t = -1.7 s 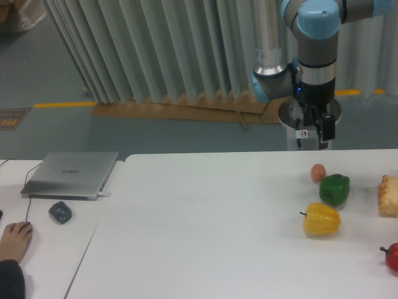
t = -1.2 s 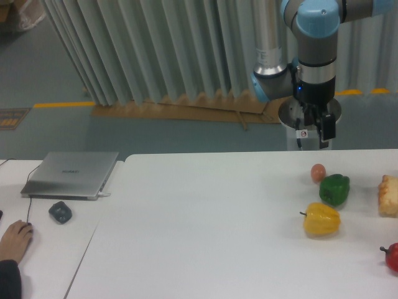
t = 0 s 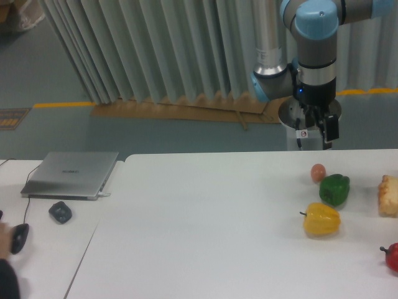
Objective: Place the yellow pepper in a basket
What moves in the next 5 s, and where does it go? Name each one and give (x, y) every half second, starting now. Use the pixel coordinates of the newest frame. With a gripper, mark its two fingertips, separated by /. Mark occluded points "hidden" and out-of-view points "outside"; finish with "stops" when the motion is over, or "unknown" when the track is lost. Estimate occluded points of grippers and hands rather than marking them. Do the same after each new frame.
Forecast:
gripper: (329, 152)/(313, 132) (332, 155)/(314, 136) (336, 166)/(318, 147) (322, 187)/(308, 164) (330, 214)/(315, 190) (336, 219)/(323, 196) (338, 224)/(325, 201) (334, 228)/(322, 204) (333, 233)/(322, 209) (331, 232)/(323, 215) (328, 227)/(323, 218)

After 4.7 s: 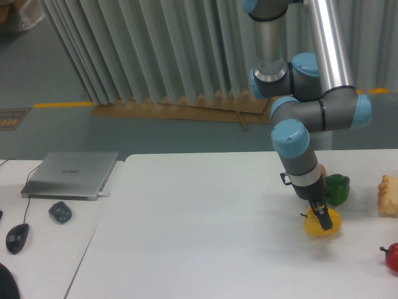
yellow bell pepper: (322, 221) (323, 213) (330, 194) (350, 174) (372, 163) hidden hidden hidden hidden hidden hidden
gripper: (330, 230)/(324, 218) (330, 220)/(325, 211) (336, 203)/(330, 194) (358, 179)/(350, 169) (394, 167)/(387, 157) outside outside outside outside outside outside

